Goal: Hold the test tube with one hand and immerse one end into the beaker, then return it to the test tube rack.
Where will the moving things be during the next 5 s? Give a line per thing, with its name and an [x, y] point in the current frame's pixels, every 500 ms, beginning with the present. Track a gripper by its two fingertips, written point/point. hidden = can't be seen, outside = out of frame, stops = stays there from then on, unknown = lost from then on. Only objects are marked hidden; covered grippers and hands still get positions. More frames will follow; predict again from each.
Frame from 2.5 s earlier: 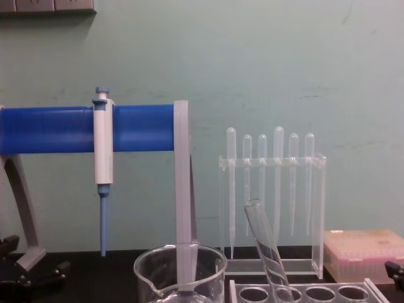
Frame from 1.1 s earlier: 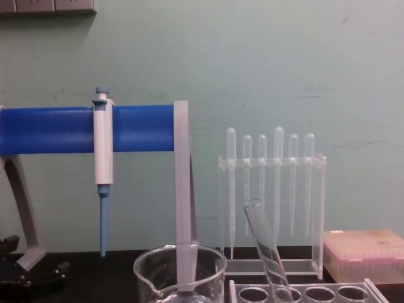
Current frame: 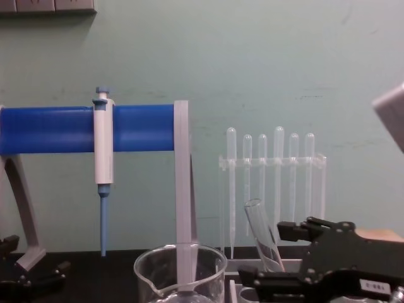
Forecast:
glass test tube: [277, 276] [278, 276] [280, 262] [292, 192] [297, 169] stops
robot's right gripper: [247, 278]/[285, 232] [249, 263]/[270, 238] [260, 248]/[269, 238] [277, 157]/[287, 151] [284, 136]/[295, 132] stops

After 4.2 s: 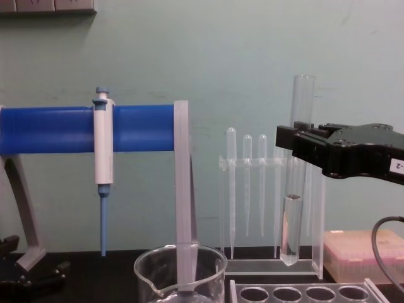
glass test tube: [297, 170] [297, 170] [297, 170] [297, 170] [297, 170] [258, 147] [206, 168] [185, 225] [183, 250] [183, 253] [182, 254]
robot's right gripper: [283, 138]/[294, 133] [283, 138]/[294, 133] [283, 138]/[294, 133] [283, 138]/[294, 133] [283, 138]/[294, 133] [252, 112]/[264, 108] [184, 126]/[195, 123] [169, 197]/[180, 192] [167, 226]/[178, 219] stops

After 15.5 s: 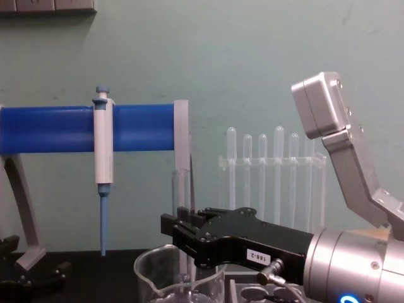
glass test tube: [182, 254] [185, 244] [190, 160] [266, 135] [275, 171] [285, 207] [289, 232] [291, 250] [292, 268] [292, 272] [291, 272]
robot's right gripper: [168, 223]/[179, 217] [171, 210]/[182, 204] [175, 129]/[186, 124] [252, 103]/[263, 99] [274, 167]/[284, 162] [270, 187]/[280, 181] [278, 207]/[289, 201] [280, 234]/[290, 227] [272, 252]/[295, 236] [368, 254]/outside outside

